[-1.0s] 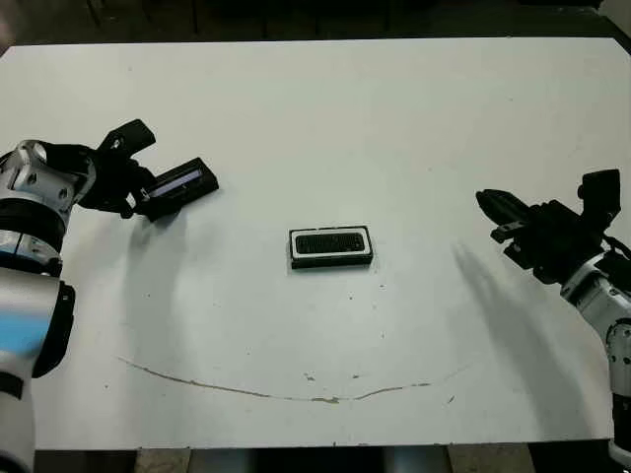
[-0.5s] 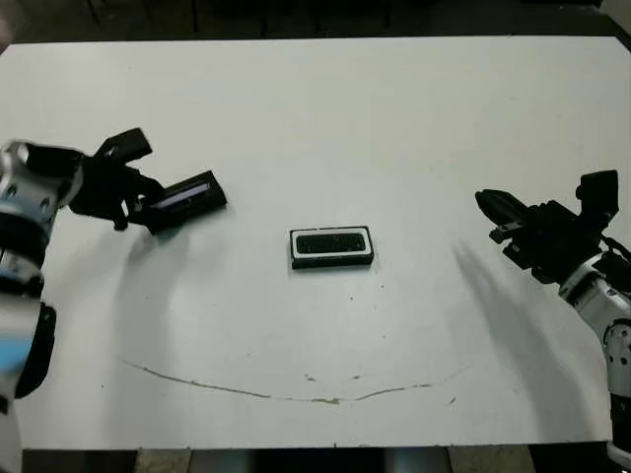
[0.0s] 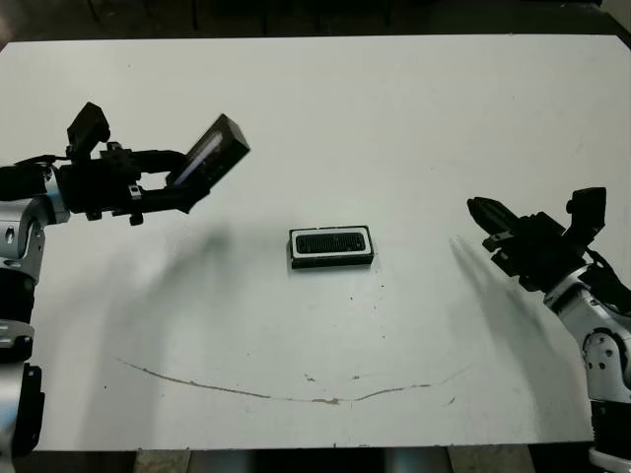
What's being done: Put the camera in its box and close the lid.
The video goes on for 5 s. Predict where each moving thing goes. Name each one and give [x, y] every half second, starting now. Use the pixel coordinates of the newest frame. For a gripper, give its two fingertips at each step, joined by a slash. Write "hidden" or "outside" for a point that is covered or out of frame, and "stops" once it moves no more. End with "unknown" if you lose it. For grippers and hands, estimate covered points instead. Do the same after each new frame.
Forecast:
black box lid: [207, 160] [252, 192] [274, 218] [293, 224] [300, 229] [302, 233] [306, 234] [310, 235] stops
left gripper: [191, 162]/[209, 192] [237, 188]/[247, 223] [258, 210]/[269, 243] [277, 216]/[286, 248] [285, 222]/[294, 254] [288, 225]/[296, 257] [292, 225]/[300, 258] [296, 225]/[303, 259] stops

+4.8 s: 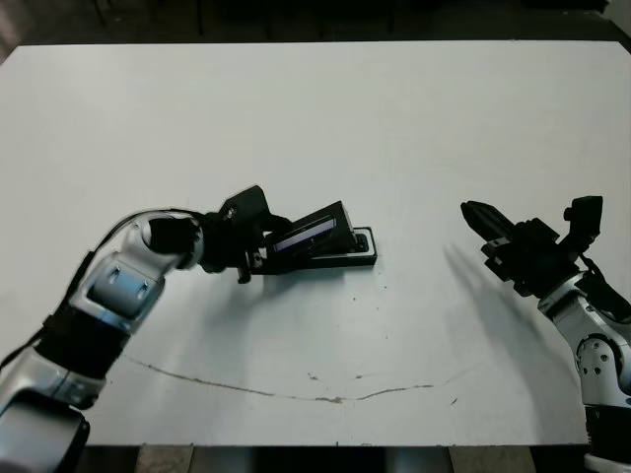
black box lid: [311, 236] [315, 239] [321, 242] [331, 245] [341, 245] [346, 248] [343, 250] [339, 250] [336, 249] stops
left gripper: [295, 225]/[304, 259] [299, 228]/[309, 262] [306, 230]/[315, 264] [318, 232]/[324, 266] [328, 231]/[334, 267] [334, 232]/[338, 269] [340, 232]/[346, 272] [313, 230]/[324, 275] [264, 228]/[281, 279] [214, 226]/[237, 283] [235, 196]/[267, 233]
right gripper: [460, 205]/[468, 201] [460, 206]/[468, 203] [461, 208]/[469, 205] [462, 209]/[470, 206] [461, 210]/[469, 207] [459, 211]/[467, 209] [457, 213]/[465, 209] [456, 214]/[464, 210] [457, 214]/[465, 210] [458, 214]/[466, 210] [453, 214]/[460, 211]

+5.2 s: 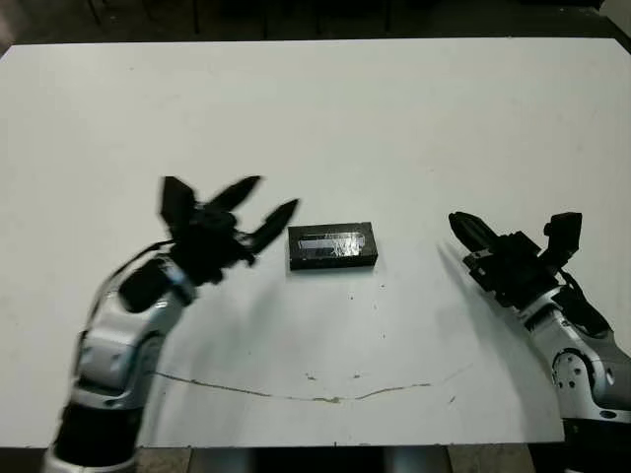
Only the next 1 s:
left gripper: [262, 176]/[299, 199] [353, 211]/[362, 214] [357, 213]/[365, 216]

